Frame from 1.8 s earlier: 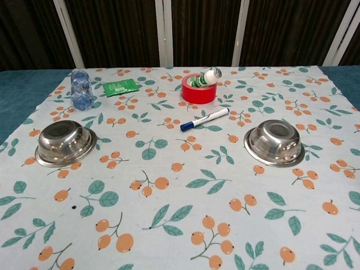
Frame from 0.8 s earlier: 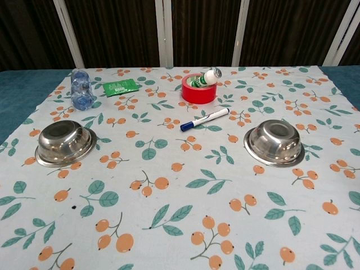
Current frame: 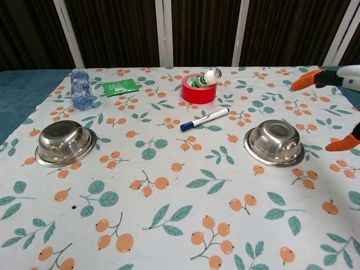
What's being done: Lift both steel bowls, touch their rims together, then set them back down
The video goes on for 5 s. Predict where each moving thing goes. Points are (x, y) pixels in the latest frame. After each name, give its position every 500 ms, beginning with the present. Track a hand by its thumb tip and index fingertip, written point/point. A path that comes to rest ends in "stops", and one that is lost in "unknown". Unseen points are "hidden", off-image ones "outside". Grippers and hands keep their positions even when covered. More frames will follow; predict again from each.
steel bowl: (274, 143) (274, 143) (274, 143) (273, 144) (271, 145) (277, 134) (302, 101) (329, 80) (348, 68) (356, 64) (358, 61)
left robot hand: outside outside outside outside outside outside (0, 115)/(29, 64) (37, 138)/(63, 92) (54, 154)/(79, 112) (58, 160)/(81, 121) (62, 162)/(82, 126)
right robot hand: (327, 148)/(292, 88) (301, 154)/(271, 101) (279, 159)/(253, 114) (277, 160)/(254, 120) (274, 160)/(254, 124) (281, 150)/(259, 111) (308, 119)/(283, 76) (338, 99)/(312, 53) (355, 87)/(333, 42) (359, 83)/(343, 38) (359, 81)/(348, 36)

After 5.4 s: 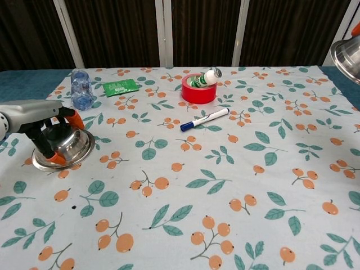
steel bowl: (62, 147) (77, 128) (86, 51) (99, 29) (139, 43) (158, 48) (146, 42) (160, 51) (141, 43) (84, 32) (43, 80)
steel bowl: (359, 60) (358, 40) (325, 11) (265, 24) (219, 39) (190, 46) (197, 49) (196, 46) (216, 41) (256, 37) (280, 68)
left robot hand: (64, 162)/(83, 128) (78, 139)/(91, 103) (85, 52)/(90, 17) (98, 26)/(100, 0) (143, 52)/(146, 6) (165, 58)/(163, 8) (152, 52)/(149, 0) (166, 66)/(166, 9) (147, 57)/(145, 7) (87, 46)/(89, 5) (44, 94)/(60, 51)
right robot hand: (359, 79)/(353, 34) (359, 53)/(349, 12) (327, 5)/(332, 0) (273, 16)/(273, 0) (219, 43)/(224, 3) (184, 53)/(190, 7) (195, 52)/(200, 12) (192, 48)/(197, 9) (213, 44)/(218, 5) (257, 47)/(256, 6) (289, 85)/(262, 41)

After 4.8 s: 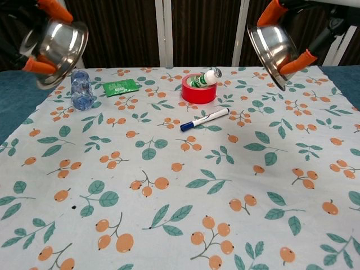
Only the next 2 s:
steel bowl: (56, 53) (24, 120) (64, 126) (71, 138) (74, 142)
steel bowl: (274, 55) (289, 88) (283, 109) (280, 135) (278, 145)
left robot hand: (55, 70)/(71, 20) (27, 130)/(44, 98) (68, 135)/(80, 104) (81, 137)/(97, 100) (70, 112)/(88, 66)
right robot hand: (281, 71)/(258, 24) (302, 106)/(267, 67) (295, 126)/(262, 92) (287, 149)/(246, 105) (288, 126)/(251, 72)

